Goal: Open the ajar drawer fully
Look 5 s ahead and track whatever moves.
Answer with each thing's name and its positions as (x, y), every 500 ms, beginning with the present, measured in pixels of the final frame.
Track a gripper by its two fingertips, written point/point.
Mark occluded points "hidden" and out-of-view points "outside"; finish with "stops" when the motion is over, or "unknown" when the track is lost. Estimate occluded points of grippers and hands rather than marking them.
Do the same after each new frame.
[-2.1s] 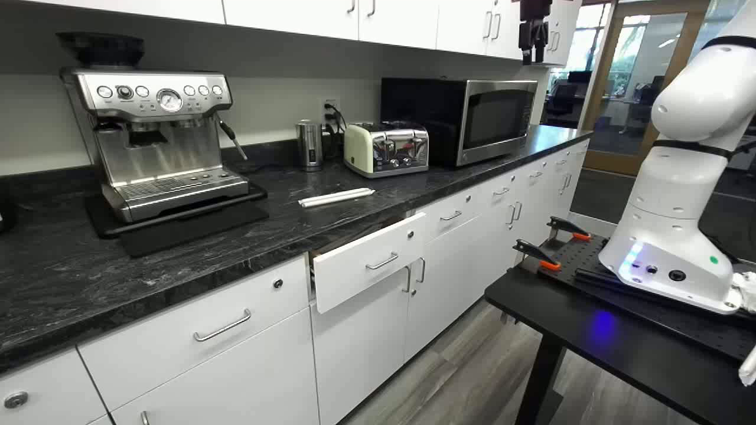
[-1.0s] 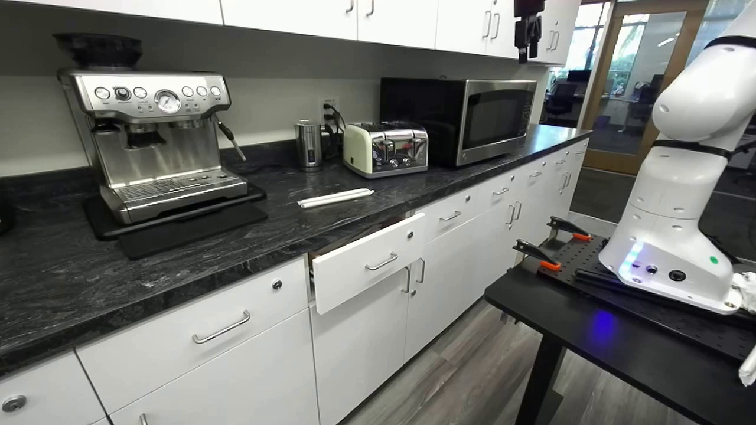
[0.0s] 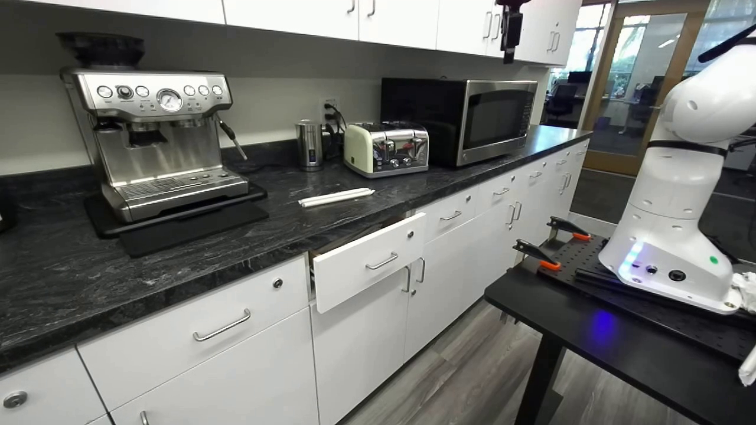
gripper: (502, 50)/(505, 62) (422, 71)/(436, 90) (404, 81)/(423, 102) (383, 114)/(407, 146) (380, 140)/(408, 175) (377, 155)/(400, 192) (381, 196)/(398, 237) (383, 197)/(399, 238) (382, 218)/(392, 258) (373, 256)/(383, 296) (384, 251)/(393, 288)

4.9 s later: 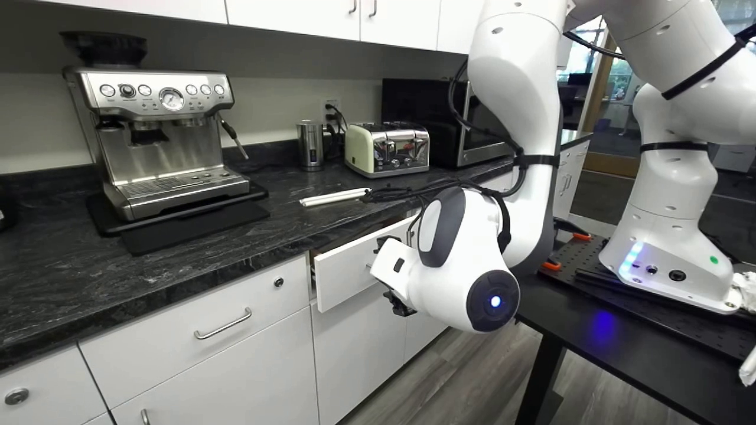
white drawer with metal handle: (369, 256) (369, 256) (369, 256) (369, 256) (369, 256) (369, 256) (369, 256) (369, 256) (369, 257) (375, 262) (385, 272)
gripper: (378, 254)/(388, 293) (392, 264)/(400, 297) (386, 270)/(391, 299) (386, 259)/(392, 286) (384, 245)/(389, 270) (381, 246)/(385, 270) (380, 247)/(381, 266) (381, 261)/(381, 267) (381, 264)/(381, 266) (394, 271)/(393, 274) (418, 286)/(418, 289)

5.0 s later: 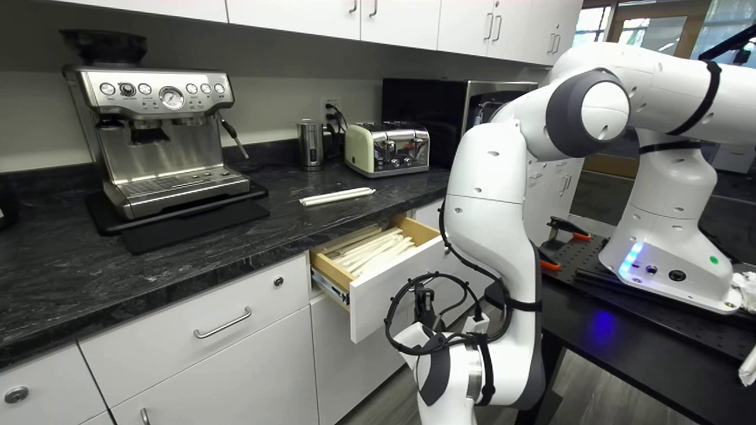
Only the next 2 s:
gripper: (418, 286)/(418, 289) (439, 298)/(439, 301) (451, 294)/(451, 309) (463, 275)/(469, 311) (471, 250)/(475, 289)

